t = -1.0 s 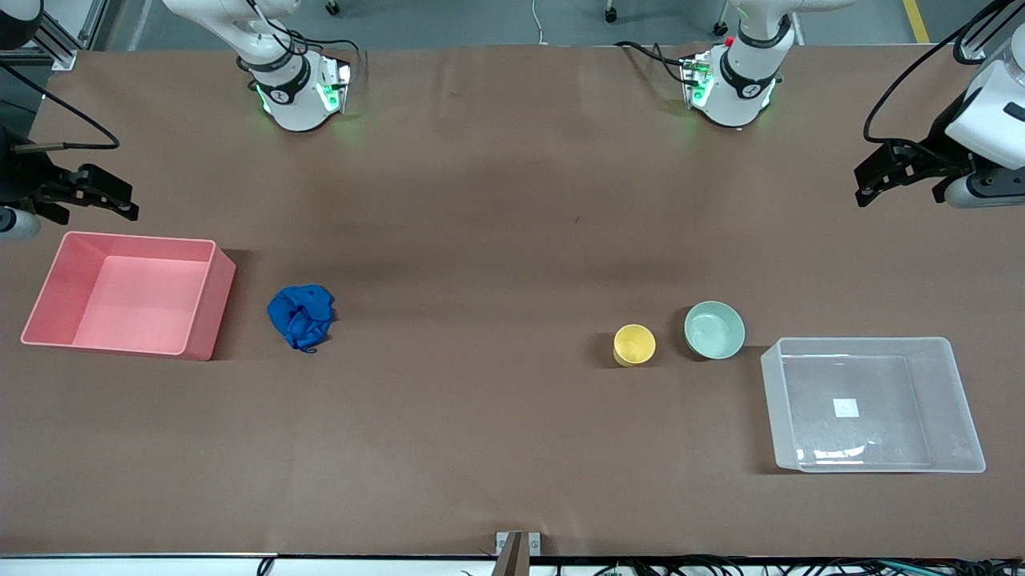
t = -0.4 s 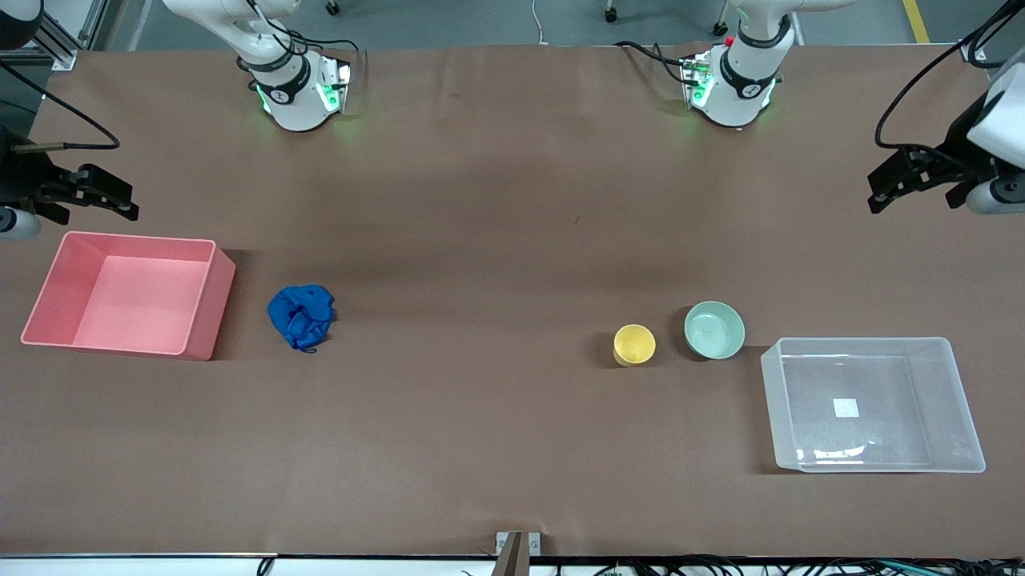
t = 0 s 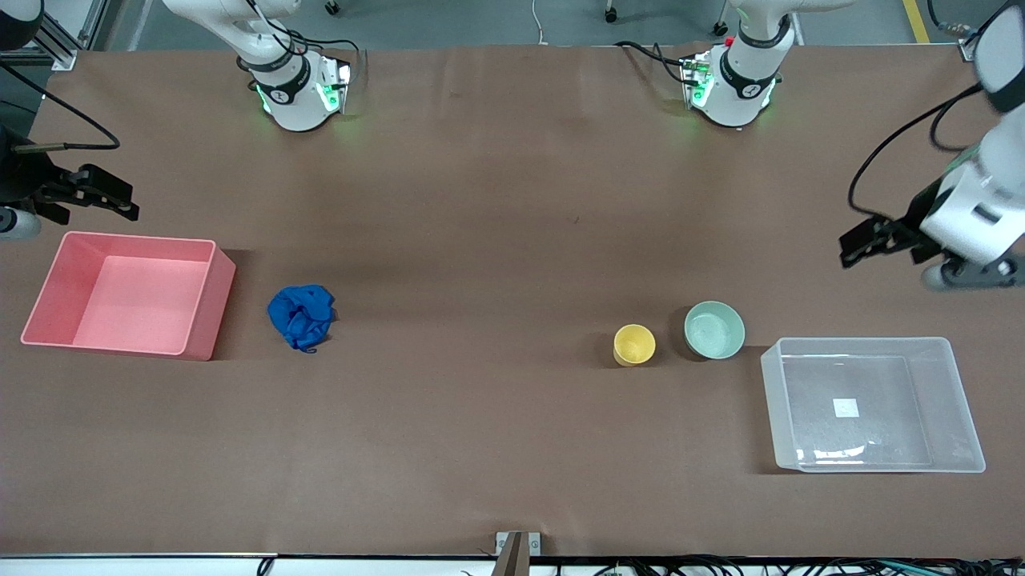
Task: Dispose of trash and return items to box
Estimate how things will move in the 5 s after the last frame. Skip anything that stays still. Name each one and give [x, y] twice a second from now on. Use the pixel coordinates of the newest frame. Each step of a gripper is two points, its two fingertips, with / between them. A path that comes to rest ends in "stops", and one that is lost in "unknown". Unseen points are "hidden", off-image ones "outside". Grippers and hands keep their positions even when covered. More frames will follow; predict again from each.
crumpled blue cloth: [301, 317] [301, 317] [301, 317] [301, 317] [301, 317] [301, 317] [301, 317] [290, 319] [250, 310] [192, 294] [143, 285]
mint green bowl: [714, 330] [714, 330] [714, 330] [715, 331] [723, 339] [780, 375] [855, 403] [833, 404] [819, 398] stops
robot's left gripper: [846, 261]/[910, 257] [785, 309]/[835, 297] [744, 324]/[784, 315] [729, 325]/[751, 320] [740, 338]/[742, 338] [807, 372]/[809, 371] [885, 406]/[886, 406] [856, 405]/[858, 405] [840, 400]/[846, 399] [834, 410]/[874, 407] [722, 378]/[763, 362]
robot's right gripper: [70, 218]/[134, 214] [85, 232]/[146, 228] [160, 275]/[213, 269] [233, 287]/[278, 283] [263, 302]/[305, 298] [274, 303]/[314, 299] [289, 305]/[315, 302] [299, 304]/[302, 304] [256, 299]/[260, 299] [192, 269]/[196, 269] [127, 261]/[131, 261]

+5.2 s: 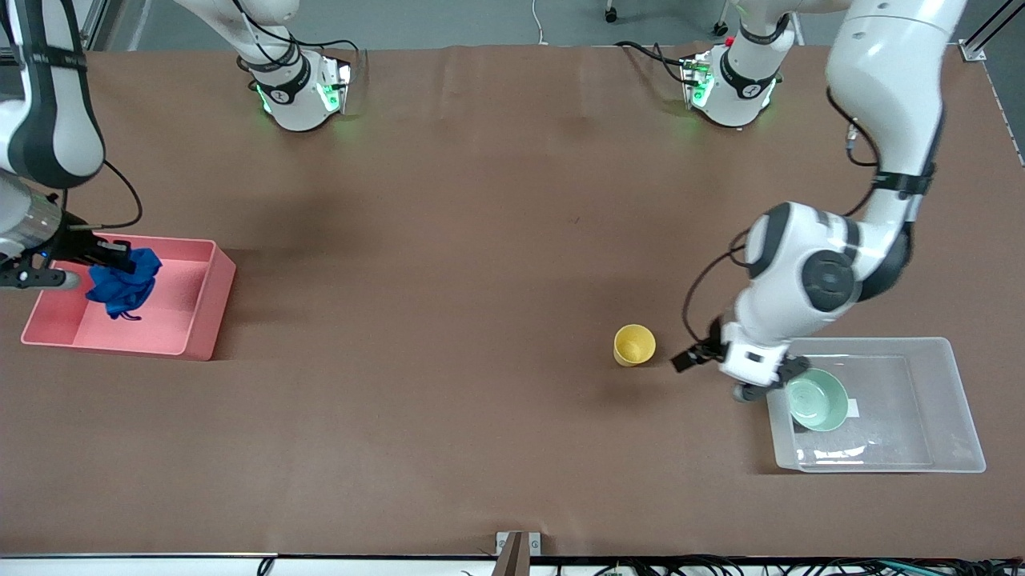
crumpled blue cloth: [123, 282] [169, 297] [174, 300] stops
yellow cup: [634, 344] [634, 344] [681, 355] [729, 367] [857, 368] [854, 383] [836, 392] [823, 397] stops
robot's left gripper: [680, 366]/[720, 347] [642, 349]/[670, 330] [638, 345]/[645, 340] [715, 367]/[716, 366] [874, 368]/[876, 367] [865, 384]/[867, 384] [840, 394]/[843, 394] [842, 413]/[869, 408] [867, 380]/[922, 375] [863, 303]/[929, 300] [862, 234]/[934, 232]
robot's right gripper: [127, 268]/[131, 268] [146, 278]/[159, 278] [92, 278]/[138, 276] [59, 259]/[117, 255] [67, 203]/[129, 200] [44, 182]/[111, 179] [62, 180]/[129, 178] [47, 188]/[115, 186] [51, 195]/[118, 194] stops

